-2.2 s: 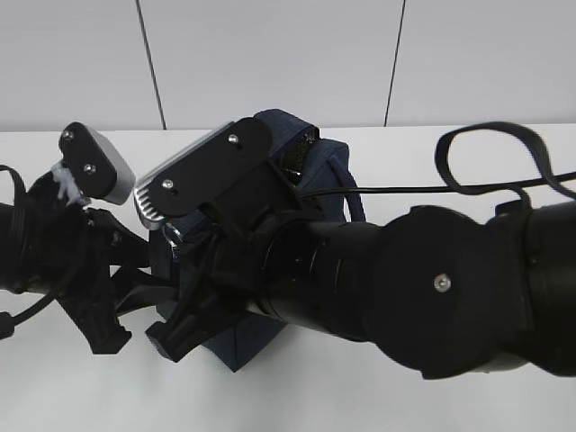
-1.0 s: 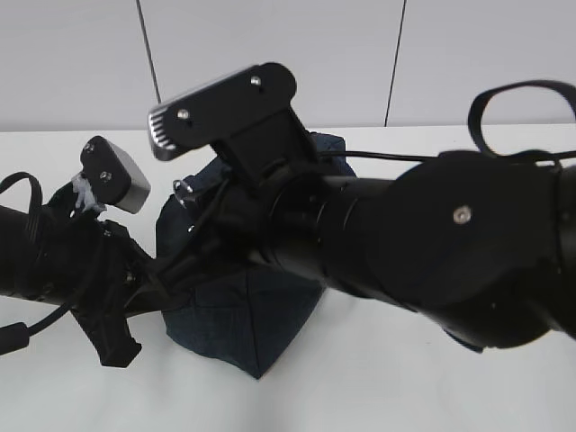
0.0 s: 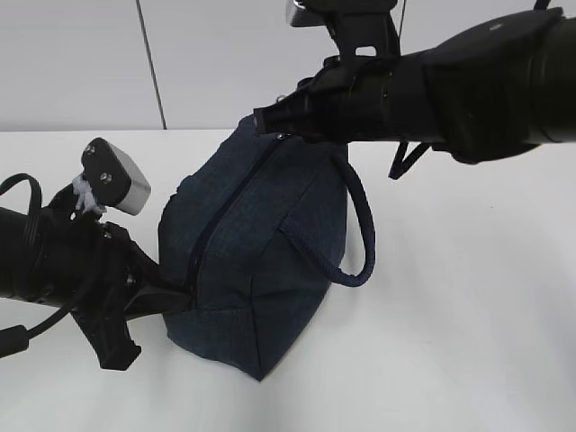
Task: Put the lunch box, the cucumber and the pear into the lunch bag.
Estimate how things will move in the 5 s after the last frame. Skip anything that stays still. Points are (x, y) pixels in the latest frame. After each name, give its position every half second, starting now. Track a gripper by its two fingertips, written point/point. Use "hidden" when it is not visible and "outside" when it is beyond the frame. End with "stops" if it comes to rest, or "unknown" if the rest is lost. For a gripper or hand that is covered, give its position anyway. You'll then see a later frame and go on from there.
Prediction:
robot's left gripper: (189, 298)/(190, 299) (189, 299)/(189, 299) (188, 297)/(188, 298) (183, 289)/(191, 304) (110, 297)/(128, 321) outside outside stops
robot's right gripper: (294, 112)/(294, 112) (320, 108)/(320, 108) (323, 139)/(323, 139) (313, 120)/(334, 125) (319, 68)/(353, 69) (390, 197)/(426, 191) outside outside stops

